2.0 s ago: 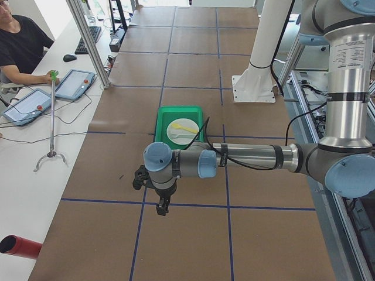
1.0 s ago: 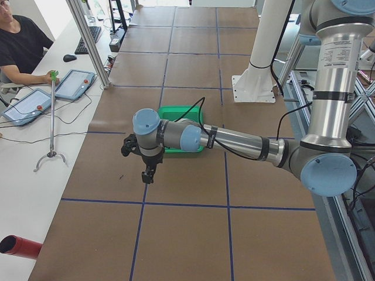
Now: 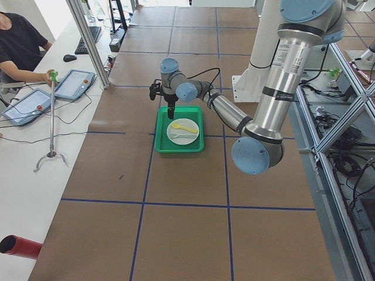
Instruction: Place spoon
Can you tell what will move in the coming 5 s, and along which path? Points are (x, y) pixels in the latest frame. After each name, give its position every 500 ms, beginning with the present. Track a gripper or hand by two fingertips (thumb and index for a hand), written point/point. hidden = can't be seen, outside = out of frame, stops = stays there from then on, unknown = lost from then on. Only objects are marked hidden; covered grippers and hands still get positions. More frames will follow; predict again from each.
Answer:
yellow plastic spoon: (184, 128) (184, 128) (184, 128) (184, 128) (184, 128) (184, 127) (184, 125) (183, 120) (182, 115) (179, 108) (179, 106)
person's hand: (53, 70)/(57, 78) (47, 64)/(50, 71) outside outside outside outside outside outside outside outside outside
robot's left gripper: (172, 119)/(174, 106) (177, 126)/(178, 115) (181, 129)/(182, 119) (183, 131)/(183, 122) (184, 132)/(184, 123) (184, 131)/(185, 125) (185, 129)/(185, 127) (184, 125)/(184, 123) (182, 118)/(183, 116) (179, 109)/(179, 107) (180, 109)/(180, 107)

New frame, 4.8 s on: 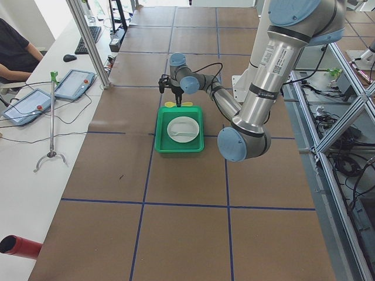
yellow plastic spoon: (178, 104) (180, 108) (181, 112) (182, 114) (182, 115) (182, 115) hidden hidden hidden hidden (182, 115)
robot's left gripper: (179, 107)/(179, 105) (181, 111)/(181, 109) (183, 115)/(183, 113) (183, 116)/(183, 114) (182, 119)/(182, 110) (175, 112)/(176, 100) (157, 105)/(160, 93) (141, 135)/(150, 122) (147, 184)/(155, 166) (167, 208)/(172, 187) (171, 212)/(174, 190)

